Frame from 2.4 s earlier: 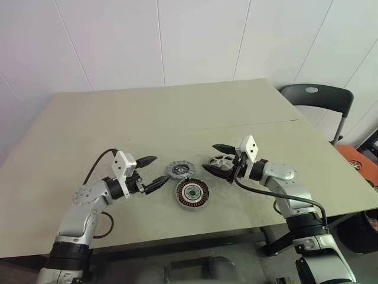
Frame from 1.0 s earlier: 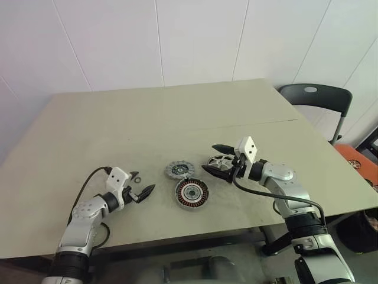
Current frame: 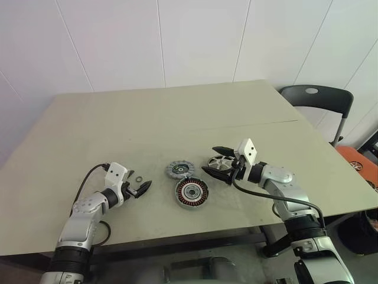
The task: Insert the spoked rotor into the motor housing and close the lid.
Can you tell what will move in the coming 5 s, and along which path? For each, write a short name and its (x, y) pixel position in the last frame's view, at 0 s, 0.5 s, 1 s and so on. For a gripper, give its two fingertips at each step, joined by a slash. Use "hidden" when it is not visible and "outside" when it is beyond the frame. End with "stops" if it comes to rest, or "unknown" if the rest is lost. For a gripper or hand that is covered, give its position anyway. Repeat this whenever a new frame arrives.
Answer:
small metal bearing ring: (139, 179) (152, 172) (169, 162) (189, 160) (199, 176) (200, 183) (200, 190) (198, 193) stops
left gripper: (134, 171)/(152, 181) (150, 165)/(161, 173) (168, 157)/(175, 163) (190, 156)/(193, 162) (202, 172)/(202, 178) (204, 181)/(201, 186) (204, 187)/(204, 193) (202, 191)/(201, 196) (203, 192)/(202, 198) (207, 170)/(212, 189) (210, 180)/(210, 185)
right gripper: (212, 148)/(201, 167) (214, 151)/(205, 170) (217, 155)/(210, 173) (224, 165)/(215, 183) (225, 164)/(217, 184) (227, 144)/(217, 163) stops

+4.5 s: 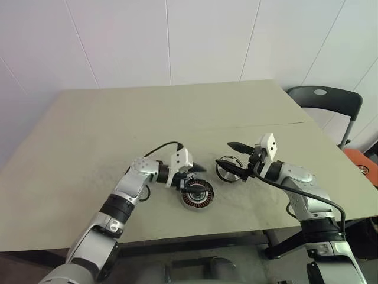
left gripper: (207, 170)/(212, 189) (210, 180)/(210, 185) (203, 191)/(203, 195) (203, 194)/(202, 198) (202, 191)/(201, 195) (197, 183)/(197, 186) (201, 187)/(200, 191) (203, 188)/(202, 192) (206, 173)/(205, 176) (193, 169)/(193, 171) (181, 173)/(181, 176)
right gripper: (227, 143)/(215, 160) (227, 144)/(215, 161) (227, 145)/(215, 162) (227, 145)/(215, 161) (228, 145)/(215, 161) (228, 144)/(216, 160) (228, 144)/(216, 160) (229, 144)/(216, 160) (229, 144)/(216, 159) (244, 154)/(232, 163) (243, 166)/(242, 167)

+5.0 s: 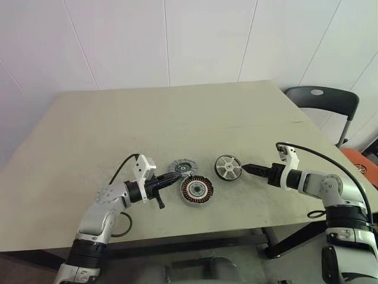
round grey motor lid: (183, 168) (178, 168) (180, 168) (181, 168) (181, 168) (181, 168) (181, 168) (179, 170) (176, 174) (173, 178) (172, 178)
spoked rotor: (228, 169) (221, 167) (221, 163) (218, 157) (208, 164) (202, 173) (195, 182) (196, 186) (199, 188) stops
left gripper: (181, 173)/(181, 176) (181, 170)/(181, 173) (179, 167)/(179, 170) (177, 167)/(177, 170) (175, 171)/(175, 173) (174, 174)/(174, 176) (173, 176)/(174, 179) (175, 177)/(175, 179) (177, 177)/(178, 180) (180, 175)/(180, 177) (179, 173)/(180, 176)
right gripper: (243, 166)/(242, 167) (223, 160)/(222, 163) (213, 162)/(212, 166) (206, 157)/(205, 162) (197, 168)/(195, 172) (191, 178)/(189, 181) (185, 187)/(184, 191) (189, 188)/(188, 191) (197, 187)/(198, 189) (206, 178)/(207, 181) (198, 173)/(198, 176)

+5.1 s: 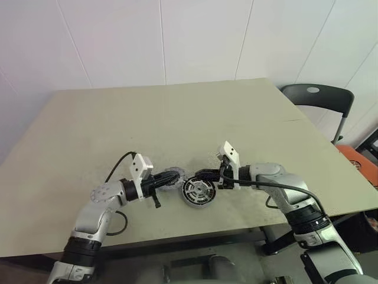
motor housing with copper coils: (198, 192) (198, 192) (200, 193) (199, 192) (198, 192) (196, 188) (197, 180) (195, 179) (191, 178) (188, 177) (185, 182)
round grey motor lid: (172, 178) (173, 179) (174, 178) (172, 178) (172, 177) (175, 169) (196, 156) (197, 157) hidden hidden (216, 182)
spoked rotor: (198, 190) (198, 191) (200, 192) (199, 191) (198, 190) (197, 185) (197, 178) (195, 177) (192, 175) (188, 175) (185, 180)
left gripper: (179, 173)/(180, 176) (178, 173)/(178, 176) (176, 175)/(176, 177) (171, 187)/(171, 189) (166, 194)/(166, 195) (164, 194)/(164, 196) (166, 192)/(166, 193) stops
right gripper: (196, 173)/(196, 176) (192, 180)/(194, 183) (206, 182)/(208, 187) (208, 178)/(217, 195) (210, 183)/(224, 205) (210, 184)/(215, 193) (210, 183)/(211, 190) (206, 182)/(205, 189) (197, 181)/(195, 187) (188, 180)/(186, 186) (184, 186)/(181, 192)

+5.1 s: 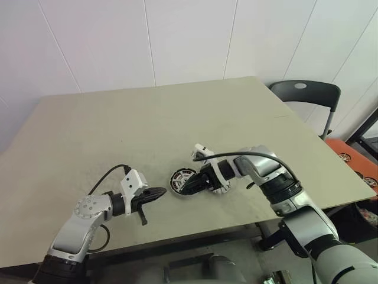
motor housing with copper coils: (185, 183) (185, 183) (186, 183) (188, 183) (187, 183) (193, 176) stops
round grey motor lid: (216, 182) (214, 180) (214, 177) (211, 166) (204, 157) (197, 155) (195, 162) (194, 172) (193, 172) stops
spoked rotor: (185, 181) (185, 181) (186, 181) (188, 181) (187, 181) (193, 174) hidden hidden hidden hidden hidden
right gripper: (183, 187)/(180, 193) (194, 183)/(194, 185) (203, 189)/(203, 191) (207, 165)/(208, 169) (206, 159)/(206, 163) (195, 152)/(193, 157) (199, 157)/(194, 166) (201, 160)/(194, 178) (197, 164)/(190, 182) (192, 162)/(185, 178) (192, 163)/(184, 178)

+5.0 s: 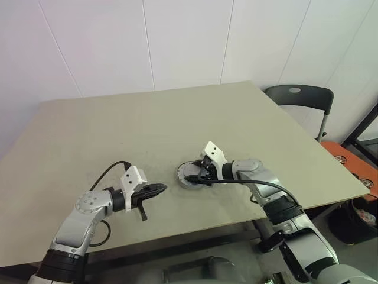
motor housing with copper coils: (191, 176) (191, 174) (191, 174) (190, 174) (189, 175) (187, 175) (189, 172) (191, 168) (189, 167) stops
round grey motor lid: (192, 175) (191, 170) (191, 170) (190, 171) (189, 171) (187, 171) (189, 168) (191, 164) (190, 163) stops
right gripper: (192, 163)/(184, 178) (191, 159)/(183, 173) (190, 159)/(182, 174) (190, 160)/(181, 173) (189, 160)/(180, 174) (187, 160)/(179, 176) (187, 158)/(180, 174) (190, 155)/(182, 170) (190, 154)/(181, 166) stops

